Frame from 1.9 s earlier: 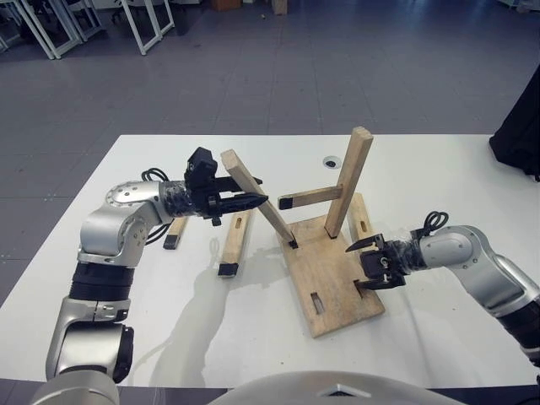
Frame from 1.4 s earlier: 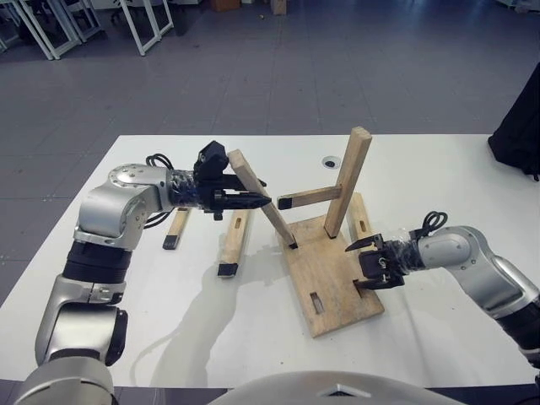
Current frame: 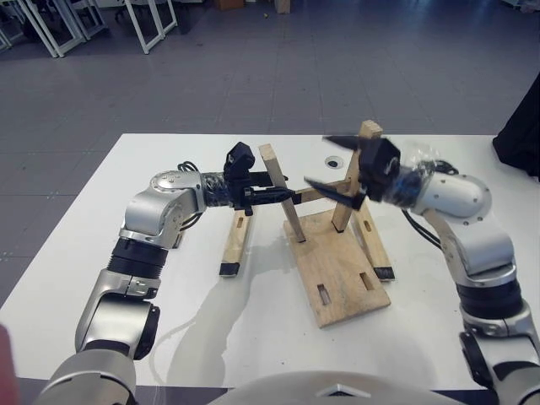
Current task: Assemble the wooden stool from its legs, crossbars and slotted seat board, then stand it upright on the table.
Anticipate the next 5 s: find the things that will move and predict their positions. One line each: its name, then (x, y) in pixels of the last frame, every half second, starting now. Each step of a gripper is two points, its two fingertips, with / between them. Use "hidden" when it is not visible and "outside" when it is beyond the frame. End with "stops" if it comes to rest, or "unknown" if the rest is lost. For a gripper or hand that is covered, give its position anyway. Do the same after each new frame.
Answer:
slotted wooden seat board: (335, 266) (335, 266) (336, 266) (336, 266) (336, 266) (336, 265) (336, 265) (330, 254) stops
wooden stool leg: (283, 195) (284, 195) (285, 195) (285, 195) (282, 195) (279, 197) (278, 196) (285, 178) (286, 174) stops
black-tipped wooden crossbar: (321, 192) (322, 192) (323, 192) (323, 192) (320, 193) (316, 193) (316, 193) (322, 182) stops
left gripper: (288, 178)/(295, 193) (288, 178)/(296, 193) (289, 179)/(297, 194) (290, 179)/(297, 194) (286, 179)/(294, 195) (282, 181)/(289, 196) (282, 181)/(289, 195) (275, 187)/(284, 204) (217, 207)/(233, 208) (171, 225)/(192, 217) (167, 230)/(185, 228)
right gripper: (305, 179)/(323, 138) (298, 127)/(324, 89) (321, 125)/(350, 105) (339, 127)/(370, 121) (333, 141)/(364, 134) (324, 145)/(356, 138) (322, 157)/(354, 149) (357, 118)/(392, 111) (385, 88)/(424, 83) (381, 116)/(419, 111) (350, 183)/(382, 177)

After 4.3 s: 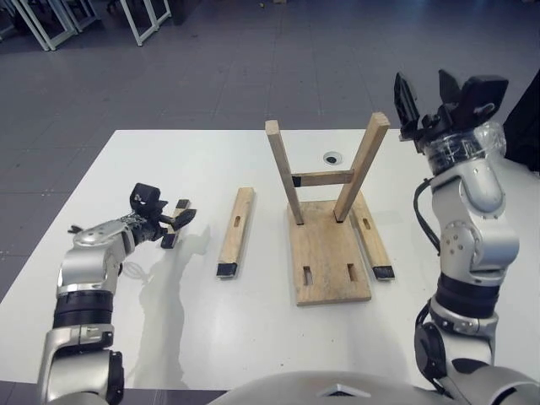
black-tipped wooden crossbar: (177, 224) (177, 224) (177, 224) (205, 173) (261, 198) (295, 209) (328, 212) (361, 214) (383, 209) (387, 208) (388, 209)
left gripper: (175, 220)/(196, 210) (166, 231)/(186, 228) (169, 228)/(184, 229) (197, 179)/(210, 182) (255, 196)/(264, 208) (286, 202)/(293, 219) (268, 192)/(280, 209) (249, 183)/(267, 200) (234, 181)/(254, 196) (233, 183)/(253, 197) (232, 190)/(252, 204)
right gripper: (399, 73)/(440, 70) (354, 179)/(387, 173) (344, 190)/(375, 184) (321, 202)/(340, 200) (314, 190)/(326, 188) (312, 183)/(320, 182) (343, 188)/(354, 186) (374, 194)/(389, 190) (395, 190)/(409, 186) (397, 190)/(412, 185) (393, 192)/(407, 186)

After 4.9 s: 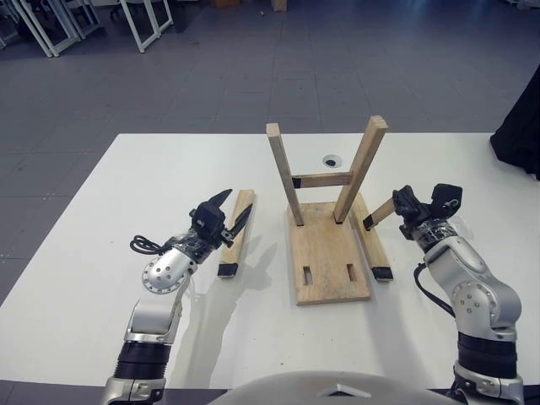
wooden stool leg: (370, 236) (379, 236) stops
left gripper: (232, 190)/(252, 203) (233, 192)/(253, 205) (234, 194)/(254, 208) (235, 196)/(254, 210) (235, 196)/(254, 211) (235, 198)/(254, 212) (237, 197)/(255, 211) (239, 196)/(258, 210) (235, 201)/(254, 215) (232, 205)/(252, 218) (234, 206)/(252, 220)
right gripper: (394, 192)/(408, 186) (390, 193)/(403, 186) (382, 215)/(398, 210) (377, 219)/(400, 215) (377, 197)/(405, 192) (380, 171)/(411, 164) (401, 116)/(437, 111) (397, 133)/(430, 131) (404, 185)/(438, 186) (377, 247)/(413, 244) (371, 248)/(405, 243)

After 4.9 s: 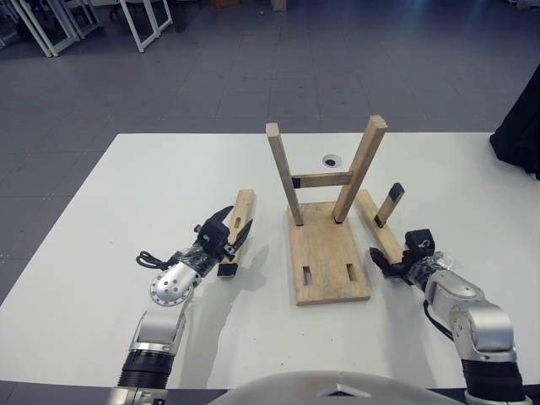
black-tipped wooden crossbar: (389, 205) (389, 205) (389, 205) (391, 193) (394, 177) (373, 179) (334, 200) (326, 205) (324, 206) (325, 214) (328, 222)
wooden stool leg: (382, 234) (382, 234) (381, 234) (367, 217) (348, 196) (318, 197) (285, 224) (279, 232) stops
left gripper: (234, 206)/(252, 219) (234, 208)/(253, 221) (234, 210)/(253, 222) (241, 208)/(256, 219) (250, 206)/(259, 213) (264, 208)/(266, 216) (276, 210)/(273, 221) (276, 206)/(273, 215) (275, 206)/(273, 213) (279, 207)/(279, 218) (285, 208)/(285, 225)
right gripper: (370, 248)/(406, 243) (374, 247)/(402, 242) (377, 247)/(399, 241) (369, 241)/(386, 236) (357, 234)/(372, 229) (335, 242)/(346, 233) (308, 264)/(317, 249) (302, 269)/(312, 252) (301, 270)/(311, 253) (307, 269)/(317, 249) (314, 267)/(325, 245)

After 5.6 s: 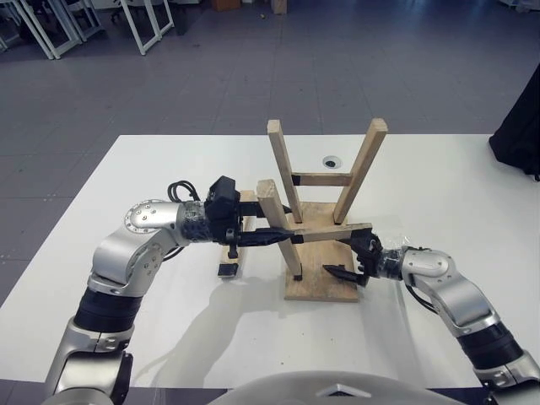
slotted wooden seat board: (320, 250) (320, 249) (321, 242) (321, 235) stops
wooden stool leg: (286, 172) (286, 171) (287, 164) (288, 159) stops
wooden stool leg: (359, 171) (359, 171) (358, 164) (357, 159) stops
black-tipped wooden crossbar: (322, 179) (322, 178) (322, 172) (322, 167) stops
wooden stool leg: (236, 233) (236, 233) (236, 233) (236, 233) (236, 233) (236, 233) (236, 233) (236, 233) (237, 233) (235, 232) (250, 210)
left gripper: (292, 210)/(294, 234) (296, 211)/(298, 234) (295, 213)/(298, 237) (285, 219)/(287, 244) (235, 153)/(251, 177) (280, 137)/(299, 163) (288, 106)/(303, 127) (239, 145)/(260, 154) (227, 227)/(252, 228) (225, 242)/(245, 243) (233, 222)/(249, 226)
right gripper: (323, 266)/(335, 239) (323, 266)/(335, 239) (320, 267)/(333, 240) (316, 274)/(328, 246) (317, 275)/(328, 249) (317, 275)/(329, 248) (317, 274)/(329, 248) (316, 273)/(329, 247) (317, 274)/(330, 248) (317, 275)/(331, 249) (323, 250)/(335, 230)

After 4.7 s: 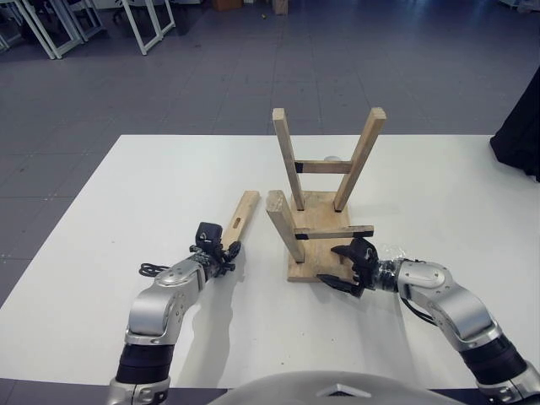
black-tipped wooden crossbar: (333, 232) (333, 232) (333, 232) (333, 232) (333, 232) (333, 232) (333, 232) (333, 232) (334, 228) (336, 221) (337, 220)
wooden stool leg: (234, 231) (260, 196) (287, 161) (299, 172) (298, 168) (309, 167) (352, 161) (386, 196) (396, 209) (391, 208) (384, 213)
left gripper: (222, 240)/(240, 242) (241, 210)/(255, 216) (259, 179)/(270, 190) (273, 190)/(280, 200) (272, 189)/(279, 197) (267, 187)/(275, 194) (250, 171)/(254, 174) (232, 174)/(235, 177) (228, 178)/(231, 182) (234, 181)/(239, 188) (238, 172)/(245, 178)
right gripper: (317, 275)/(331, 249) (328, 234)/(338, 217) (338, 192)/(346, 184) (320, 163)/(328, 159) (306, 157)/(317, 156) (311, 151)/(321, 150) (350, 151)/(354, 144) (383, 196)/(386, 181) (392, 215)/(392, 196) (383, 218)/(381, 196) (377, 223)/(373, 202)

